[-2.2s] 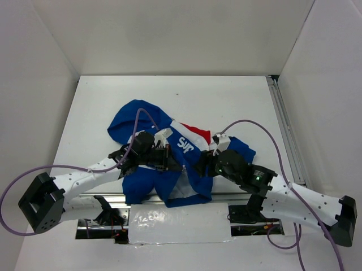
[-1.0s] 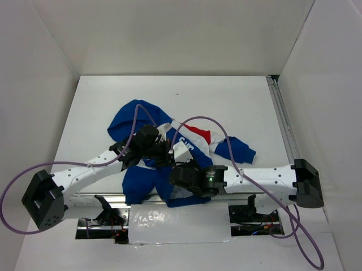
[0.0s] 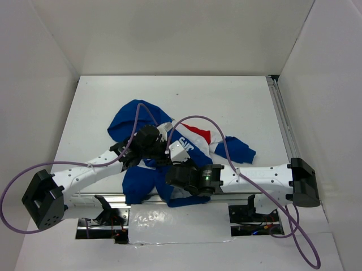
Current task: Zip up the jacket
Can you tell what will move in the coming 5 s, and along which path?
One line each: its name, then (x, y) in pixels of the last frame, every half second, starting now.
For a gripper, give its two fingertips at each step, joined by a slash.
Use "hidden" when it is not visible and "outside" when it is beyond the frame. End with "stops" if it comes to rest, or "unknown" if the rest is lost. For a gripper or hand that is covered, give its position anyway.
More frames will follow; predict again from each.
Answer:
blue, red and white hooded jacket: (174, 154) (174, 154) (174, 154) (174, 154) (174, 154) (177, 157) (178, 160) (178, 162) (178, 162) (178, 161) (184, 153)
robot's left gripper: (182, 163)/(182, 163) (181, 166)/(181, 166) (181, 167)/(181, 167) (183, 170)/(183, 170) (177, 179)/(177, 179) (161, 198)/(161, 198) (156, 208)/(156, 208) (148, 194)/(162, 194) (134, 164)/(148, 154) (129, 174)/(144, 164) (148, 170)/(148, 170)
robot's right gripper: (185, 165)/(186, 165) (184, 164)/(184, 164) (186, 164)/(186, 164) (188, 160)/(188, 160) (184, 150)/(184, 150) (180, 130)/(180, 130) (199, 82)/(199, 82) (201, 102)/(216, 104) (187, 139)/(203, 134) (178, 135)/(187, 131) (197, 121)/(197, 121)

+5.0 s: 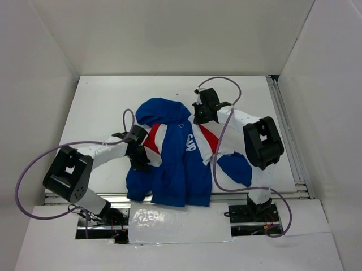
blue, red and white hooded jacket: (182, 155) (193, 144) (195, 139) (196, 138) (196, 138) (196, 138) (194, 138) (193, 138) (193, 138) (193, 138) (194, 135)
robot's left gripper: (148, 171)/(148, 171) (149, 151)/(149, 151) (138, 123)/(138, 123) (142, 121)/(156, 115) (178, 175)/(193, 176) (176, 175)/(191, 174) (159, 172)/(173, 166) (156, 175)/(173, 173) (145, 194)/(164, 191) (157, 184)/(173, 184) (167, 177)/(167, 177)
robot's right gripper: (195, 122)/(195, 122) (219, 108)/(227, 111) (205, 116)/(223, 120) (197, 155)/(214, 159) (200, 170)/(214, 177) (210, 164)/(223, 175) (211, 163)/(225, 173) (201, 175)/(219, 180) (199, 186)/(216, 189) (206, 182)/(222, 189) (215, 183)/(215, 183)

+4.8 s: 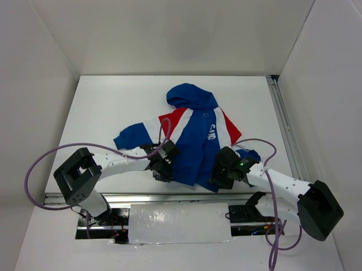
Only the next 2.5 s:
robot's left gripper: (166, 180)/(169, 180) (165, 163)/(165, 163) (148, 185)/(154, 183) (156, 171)/(172, 167) (165, 159)/(180, 155) (162, 146)/(175, 142)
robot's right gripper: (208, 182)/(219, 187) (221, 173)/(221, 173) (225, 174)/(229, 177) (214, 158)/(231, 167) (212, 151)/(226, 161) (213, 135)/(229, 143)

